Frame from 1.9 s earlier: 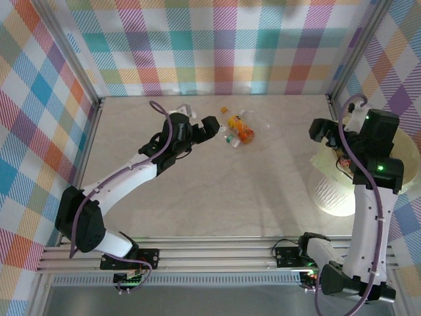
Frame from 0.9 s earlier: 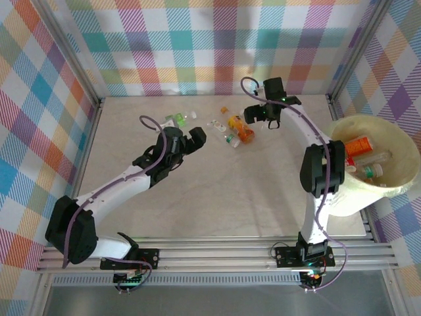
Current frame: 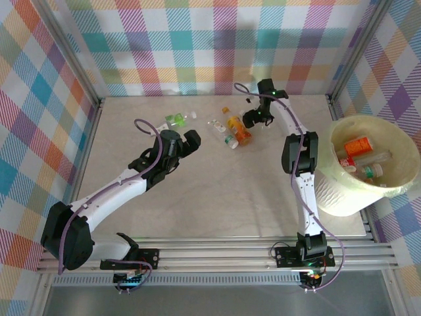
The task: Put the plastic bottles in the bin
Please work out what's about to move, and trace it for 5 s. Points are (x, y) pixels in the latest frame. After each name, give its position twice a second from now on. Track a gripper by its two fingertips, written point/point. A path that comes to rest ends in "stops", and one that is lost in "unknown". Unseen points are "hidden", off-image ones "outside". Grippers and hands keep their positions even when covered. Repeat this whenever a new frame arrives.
clear bottle with white cap: (254, 122) (257, 120) (262, 109) (293, 102) (338, 115) (382, 139) (391, 166) (392, 171) stops
robot's left gripper: (174, 146)/(193, 135) (177, 149)/(196, 138) (181, 150)/(200, 138) (183, 148)/(200, 136) (187, 144)/(204, 131) (193, 142)/(210, 130) (195, 142)/(212, 130) (194, 143)/(212, 131) (192, 142)/(210, 131) (184, 143)/(203, 132) (167, 128)/(187, 118)
robot's right gripper: (248, 124)/(262, 118) (250, 131)/(259, 128) (251, 117)/(262, 114) (278, 104)/(292, 101) (342, 116)/(361, 117) (378, 142)/(396, 148) (388, 149)/(416, 166) (369, 134)/(401, 151) (333, 118)/(360, 129) (273, 116)/(296, 115) (244, 118)/(265, 115)

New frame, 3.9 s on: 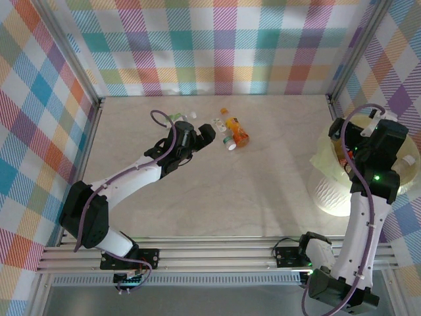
bottle with lime green label: (178, 120) (178, 120) (178, 121) (178, 121) (177, 121) (176, 120) (175, 119) (174, 118) (192, 123) (211, 127) (227, 131)
robot's left gripper: (192, 143)/(210, 131) (187, 142)/(206, 131) (171, 130)/(192, 120) (160, 114)/(182, 112) (163, 114)/(182, 117) (165, 126)/(181, 132) (167, 127)/(179, 131) (167, 133)/(178, 134) (182, 146)/(193, 148) (206, 151)/(218, 155) (217, 145)/(229, 151)
robot's right gripper: (342, 122)/(370, 135) (287, 115)/(310, 116) (246, 117)/(267, 114) (248, 115)/(270, 112) (251, 115)/(274, 112) (253, 116)/(277, 113) (253, 117)/(277, 113) (252, 121)/(275, 118) (249, 123)/(271, 122) (243, 127)/(263, 130) (234, 120)/(247, 125)

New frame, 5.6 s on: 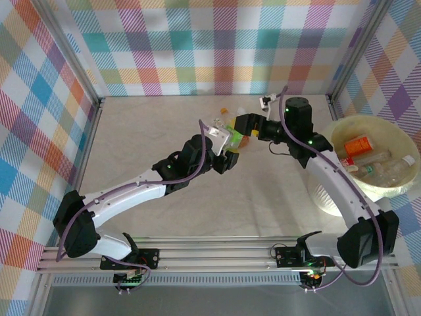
bottle with lime green label: (235, 132) (242, 134) (249, 131) (259, 128) hidden (359, 145) (349, 150) (342, 153) stops
robot's left gripper: (225, 144)/(236, 152) (230, 144)/(241, 152) (223, 138)/(244, 152) (211, 132)/(235, 141) (204, 131)/(229, 136) (202, 131)/(226, 135) (199, 132)/(224, 135) (195, 132)/(220, 133) (186, 138)/(210, 135) (174, 144)/(199, 138) (169, 146)/(194, 140)
robot's right gripper: (232, 123)/(243, 126) (232, 127)/(239, 129) (241, 122)/(250, 123) (265, 112)/(278, 110) (308, 99)/(328, 96) (359, 120)/(379, 120) (340, 133)/(372, 137) (333, 121)/(367, 128) (267, 110)/(294, 106) (235, 117)/(256, 113) (229, 122)/(245, 119)

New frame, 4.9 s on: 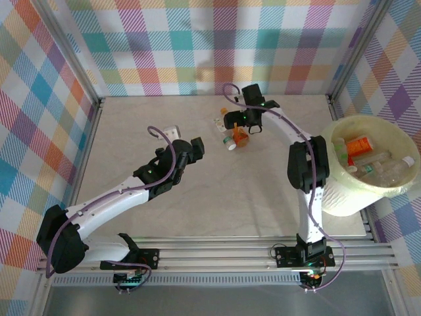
orange drink bottle: (236, 128) (236, 128) (237, 130) (246, 121) (269, 98) (316, 97) (369, 116) (387, 136) (377, 151) (371, 157) (371, 157)
robot's left gripper: (170, 146)/(194, 139) (168, 147)/(193, 141) (168, 149)/(193, 142) (173, 150)/(197, 143) (183, 145)/(207, 140) (189, 143)/(212, 137) (196, 139)/(219, 133) (198, 137)/(220, 132) (198, 138)/(221, 132) (199, 141)/(222, 134) (192, 145)/(213, 136)
robot's right gripper: (228, 123)/(248, 120) (227, 124)/(241, 122) (230, 131)/(241, 129) (240, 123)/(248, 121) (259, 98)/(269, 96) (320, 93)/(333, 92) (369, 115)/(382, 117) (384, 132)/(400, 136) (368, 143)/(399, 154) (350, 127)/(382, 140) (285, 110)/(311, 111)

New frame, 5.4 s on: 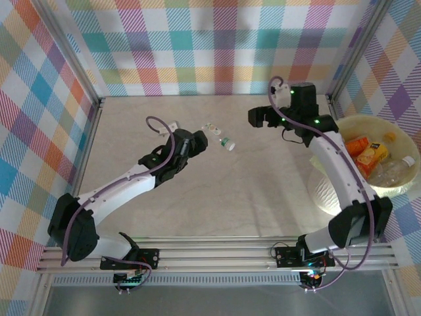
clear bottle with dark green band: (218, 136) (218, 136) (218, 136) (219, 136) (222, 135) (236, 124) (268, 115) (313, 111) (364, 120) (368, 134) (358, 136)
robot's left gripper: (178, 146)/(199, 136) (164, 151)/(184, 139) (161, 155)/(182, 143) (160, 155)/(181, 143) (163, 154)/(184, 144) (183, 148)/(203, 143) (204, 139)/(223, 137) (211, 139)/(229, 137) (212, 137)/(230, 134) (214, 134)/(232, 130) (217, 135)/(235, 130)
robot's right gripper: (251, 114)/(272, 110) (237, 127)/(255, 121) (220, 130)/(235, 121) (208, 141)/(221, 129) (214, 139)/(222, 133) (225, 126)/(234, 118) (247, 112)/(260, 105) (304, 99)/(322, 94) (352, 114)/(372, 115) (364, 124)/(382, 128) (354, 127)/(383, 138)

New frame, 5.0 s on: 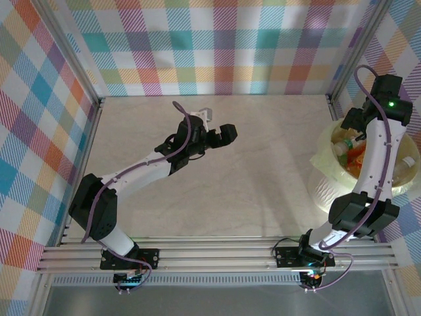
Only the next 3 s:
robot's left gripper: (217, 135)/(235, 130) (214, 135)/(232, 130) (194, 134)/(214, 128) (143, 140)/(166, 129) (109, 165)/(131, 153) (124, 161)/(146, 155) (129, 158)/(151, 154)
robot's right gripper: (354, 127)/(384, 137) (353, 111)/(384, 124) (298, 98)/(327, 100) (256, 123)/(278, 119) (263, 148)/(284, 146) (274, 154)/(294, 153) (273, 158)/(293, 156)

